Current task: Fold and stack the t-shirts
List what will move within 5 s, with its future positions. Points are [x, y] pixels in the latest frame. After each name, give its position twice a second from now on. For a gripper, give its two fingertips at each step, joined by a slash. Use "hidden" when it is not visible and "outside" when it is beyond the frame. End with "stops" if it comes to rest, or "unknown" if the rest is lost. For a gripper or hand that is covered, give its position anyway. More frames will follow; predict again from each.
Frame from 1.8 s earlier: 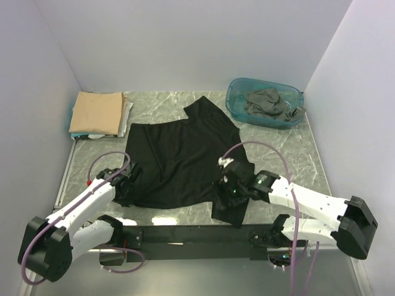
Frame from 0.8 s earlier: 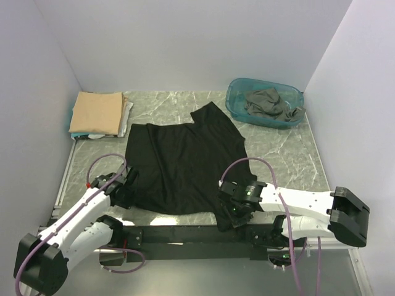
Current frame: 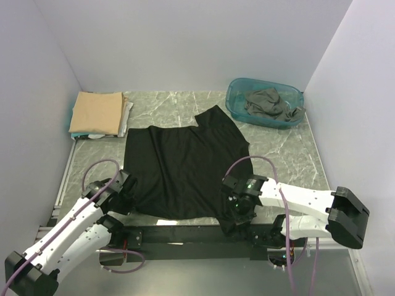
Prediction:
black t-shirt: [191, 170] [190, 169] [190, 164] [189, 160] stops
robot's left gripper: [133, 206]/[133, 206] [130, 207]/[130, 207] [129, 197]/[129, 197] [130, 184]/[130, 184] [126, 181]/[126, 180] [125, 178]/[126, 175] [114, 165]/[121, 145] [129, 176]/[140, 158] [130, 180]/[142, 163] [127, 179]/[139, 162] [134, 179]/[147, 163]
robot's right gripper: [239, 229]/[239, 229] [237, 220]/[237, 220] [236, 199]/[236, 199] [238, 181]/[238, 181] [230, 168]/[230, 168] [226, 164]/[226, 164] [222, 147]/[234, 145] [211, 169]/[227, 167] [202, 167]/[217, 167] [193, 145]/[208, 146] [218, 170]/[235, 172]

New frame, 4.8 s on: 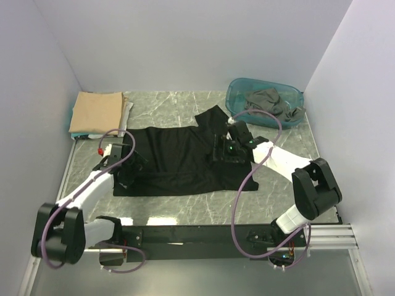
black t-shirt: [188, 158] [190, 159] [191, 162] [191, 164] stops
robot's left gripper: [133, 179]/[146, 163] [135, 178]/[148, 162] [133, 187]/[146, 171] [125, 169]/[138, 152] [126, 159]/[140, 144] [126, 144]/[140, 129] [128, 140]/[138, 131] [128, 142]/[135, 135] [130, 142]/[132, 140] [132, 142]/[132, 142] [133, 140]/[133, 140]
robot's right gripper: [211, 159]/[228, 160] [224, 177]/[242, 180] [231, 189]/[248, 194] [211, 171]/[228, 173] [190, 152]/[205, 154] [199, 143]/[216, 145] [216, 152]/[234, 154] [218, 156]/[236, 157] [218, 156]/[235, 157] [213, 135]/[232, 136] [203, 113]/[220, 113]

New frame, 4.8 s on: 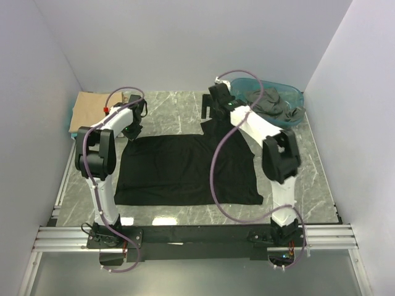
black t-shirt: [191, 167] [191, 167] [191, 167] [191, 168] [191, 169] [189, 173] [189, 177] [188, 179] stops
robot's left gripper: [132, 140]/[132, 140] [136, 142]/[136, 142] [136, 142]/[136, 142] [135, 141]/[135, 141] [134, 144]/[134, 144] [132, 150]/[132, 150] [128, 155]/[128, 155] [127, 163]/[127, 163] [126, 167]/[126, 167] [119, 181]/[126, 173] [117, 175]/[130, 157]
robot's right gripper: [206, 115]/[224, 116] [204, 120]/[221, 119] [211, 120]/[220, 120] [217, 122]/[217, 122] [221, 123]/[221, 123] [225, 139]/[225, 139] [230, 150]/[230, 150] [231, 158]/[231, 158] [229, 167]/[229, 167] [221, 187]/[232, 187] [213, 178]/[232, 176]

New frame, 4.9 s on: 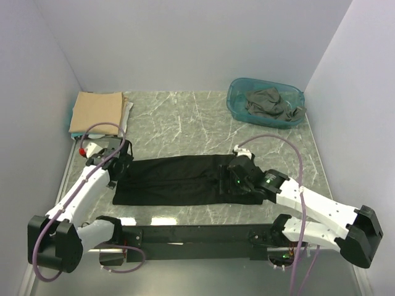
black t-shirt: [188, 180] [188, 180] [185, 181] [184, 181] [184, 181] [184, 181] [184, 181] [184, 178] [183, 174] stops
robot's left gripper: [113, 181]/[125, 163] [131, 174]/[145, 159] [127, 173]/[141, 158] [126, 172]/[140, 157] [126, 172]/[140, 157] [125, 174]/[139, 159] [123, 162]/[137, 145] [143, 181]/[158, 168] [155, 184]/[171, 175] [168, 209]/[185, 200] [165, 193]/[184, 187]
robot's right gripper: [218, 188]/[236, 187] [206, 170]/[223, 169] [219, 191]/[237, 191] [220, 185]/[237, 186] [201, 193]/[218, 190] [206, 206]/[223, 203] [219, 187]/[238, 190] [220, 176]/[239, 179] [207, 151]/[225, 151] [192, 135]/[208, 133] [194, 135]/[211, 134]

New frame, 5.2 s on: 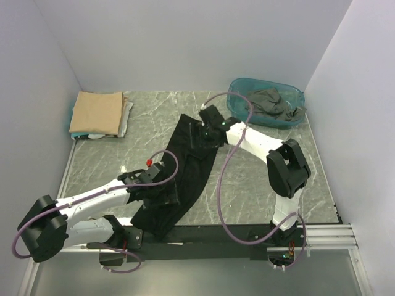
black t-shirt: [183, 173] [185, 173] [188, 167] [189, 163] [189, 163] [189, 163] [189, 163] [190, 165] [190, 169] stops
robot's left gripper: [159, 206]/[179, 202] [164, 210]/[184, 207] [175, 204]/[194, 201] [183, 192]/[202, 190] [159, 200]/[178, 194] [159, 218]/[167, 215] [165, 216]/[165, 216] [164, 216]/[164, 216] [161, 221]/[161, 221] [164, 224]/[164, 224] [164, 224]/[164, 224]
robot's right gripper: [192, 148]/[210, 147] [188, 162]/[206, 161] [191, 142]/[208, 141] [194, 128]/[210, 127] [203, 148]/[221, 146] [196, 219]/[212, 212] [192, 227]/[203, 221] [198, 226]/[198, 226] [208, 231]/[208, 231] [208, 235]/[216, 232] [202, 221]/[217, 212]

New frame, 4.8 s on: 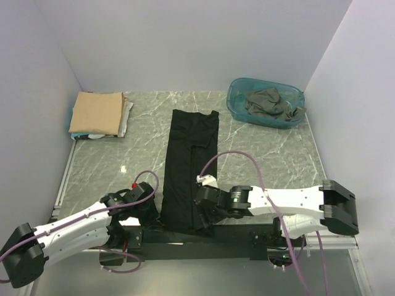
black t-shirt: [191, 172] [191, 172] [191, 172] [191, 172] [191, 172] [191, 172] [191, 172] [190, 172] [191, 168] [192, 160] [192, 154]
robot's left gripper: [164, 224]/[164, 224] [165, 223]/[166, 223] [164, 224]/[164, 224] [164, 224]/[164, 224] [163, 224]/[163, 224] [162, 224]/[162, 224] [162, 224]/[162, 224] [162, 224]/[162, 224] [164, 216]/[164, 216] [168, 191]/[168, 191] [170, 158]/[170, 158]
robot's right gripper: [202, 222]/[215, 215] [198, 221]/[213, 211] [183, 221]/[197, 210] [186, 231]/[201, 222] [173, 234]/[185, 223] [185, 230]/[198, 219] [208, 237]/[216, 232] [206, 236]/[206, 235] [209, 230]/[209, 230] [206, 197]/[206, 197] [206, 169]/[206, 169]

